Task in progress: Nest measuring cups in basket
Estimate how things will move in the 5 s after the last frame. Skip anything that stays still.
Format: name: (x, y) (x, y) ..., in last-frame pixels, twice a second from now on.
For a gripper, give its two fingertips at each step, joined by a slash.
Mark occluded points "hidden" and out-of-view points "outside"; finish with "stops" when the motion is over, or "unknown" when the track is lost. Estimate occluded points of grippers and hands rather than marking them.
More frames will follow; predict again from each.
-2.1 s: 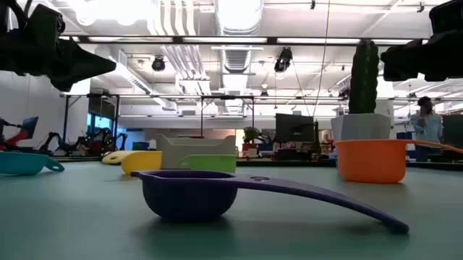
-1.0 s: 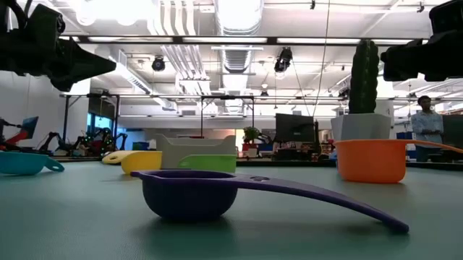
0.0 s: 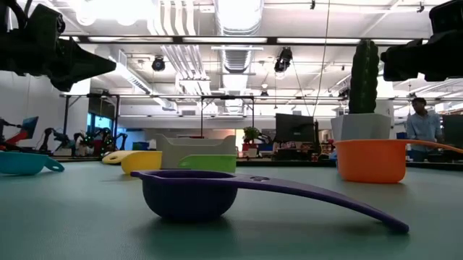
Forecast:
robot's left gripper: (116, 68)/(116, 67) (116, 60)/(116, 59) (110, 22)/(110, 20) outside (99, 44)/(99, 44) outside outside outside outside outside outside
robot's right gripper: (387, 70)/(384, 70) (382, 40)/(379, 42) (366, 26)/(365, 28) (370, 4)/(369, 6) stops

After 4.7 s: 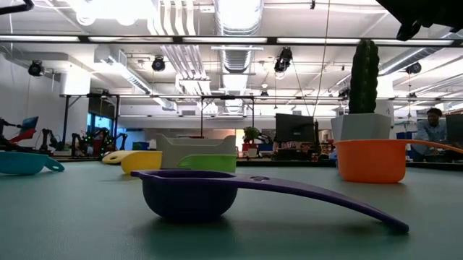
red measuring cup: hidden hidden (26, 95) (180, 75) (307, 66) (328, 90) (346, 96) (357, 116) (367, 135) (371, 147) (372, 154)
robot's left gripper: outside outside (54, 80)/(54, 80) (234, 44)/(234, 44) (336, 40)/(336, 40) (350, 69)/(350, 69) (366, 75)/(368, 74) (373, 74)/(376, 73) (369, 76)/(382, 70) (372, 68)/(387, 61) (347, 81)/(349, 81)
robot's right gripper: (370, 2)/(369, 3) (370, 2)/(369, 3) outside outside outside outside outside outside outside outside outside

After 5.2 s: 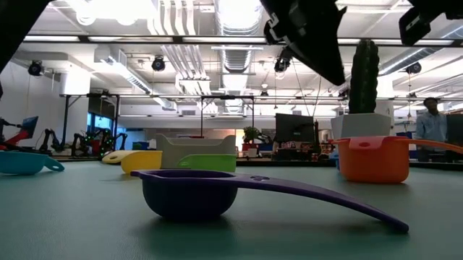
orange measuring cup: (381, 160) (381, 160) (381, 160) (381, 160) (381, 160) (381, 160) (381, 160) (379, 160) (377, 160) (375, 160) (367, 160)
robot's left gripper: (340, 83)/(340, 83) (298, 71)/(298, 71) (281, 61)/(281, 61) (280, 109)/(280, 109) (274, 120)/(274, 120) (289, 122)/(289, 122) (317, 133)/(317, 133) (341, 146)/(341, 146) (341, 146)/(341, 146) (349, 146)/(349, 146) (379, 148)/(379, 148)
robot's right gripper: outside (396, 5)/(393, 8) (379, 27)/(377, 30) (381, 63)/(381, 65) (389, 87)/(389, 89) (391, 107)/(391, 108) (414, 138)/(414, 138) (423, 151)/(423, 151) (413, 152)/(413, 153) (410, 150)/(410, 152) (403, 152)/(402, 153)

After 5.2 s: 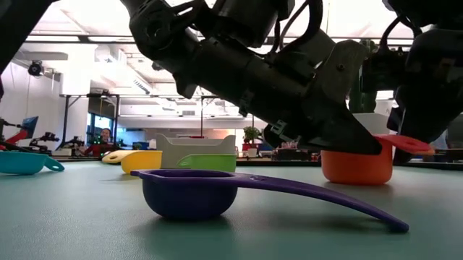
robot's left gripper: (380, 149)/(380, 149) (366, 164)/(366, 164) (359, 149)/(359, 149) (383, 153)/(383, 153) (385, 148)/(385, 148) (380, 145)/(380, 145) (277, 47)/(277, 47) (190, 23)/(190, 23) (164, 26)/(164, 26) stops
robot's right gripper: (396, 153)/(395, 155) (407, 153)/(406, 154) (397, 118)/(396, 120) (402, 147)/(401, 148) (391, 146)/(390, 147) (411, 152)/(410, 153) (400, 110)/(400, 112) (354, 84)/(355, 86) (322, 84)/(323, 85) (348, 121)/(349, 121) (355, 121)/(355, 121)

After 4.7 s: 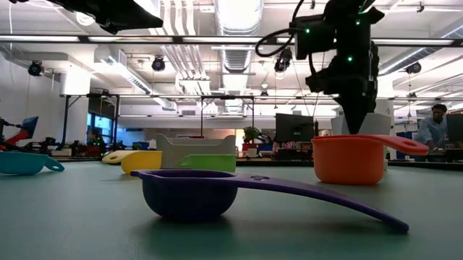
blue measuring cup: hidden hidden hidden hidden hidden hidden hidden (357, 71) (351, 87) (345, 103) (344, 107)
robot's right gripper: (353, 129)/(354, 129) (359, 117)/(358, 117) (377, 138)/(366, 134) (367, 149)/(360, 146) (363, 148)/(363, 148) (348, 126)/(348, 126) (348, 76)/(348, 76) (375, 73)/(375, 73) (371, 90)/(371, 90) (370, 98)/(370, 98) (373, 106)/(373, 106)

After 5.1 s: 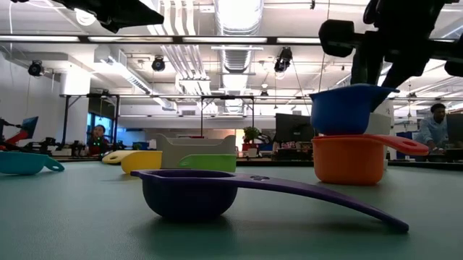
blue measuring cup: (344, 108) (349, 133) (351, 149) (351, 149) (351, 149) (354, 150) stops
robot's left gripper: (165, 21)/(165, 21) (165, 21)/(165, 21) (165, 21)/(165, 21) (166, 17)/(166, 17) (166, 18)/(166, 18) (166, 18)/(166, 18) (166, 18)/(166, 18) (166, 18)/(166, 18) (166, 18)/(166, 18) (166, 17)/(166, 17) (167, 38)/(167, 38)
robot's right gripper: (369, 103)/(369, 103) (370, 105)/(369, 105) (373, 101)/(362, 99) (301, 58)/(301, 59) (315, 117)/(315, 117) (347, 129)/(347, 129) (362, 125)/(362, 125) (389, 95)/(389, 95) (416, 142)/(416, 142) (417, 134)/(417, 134) (351, 68)/(351, 68)

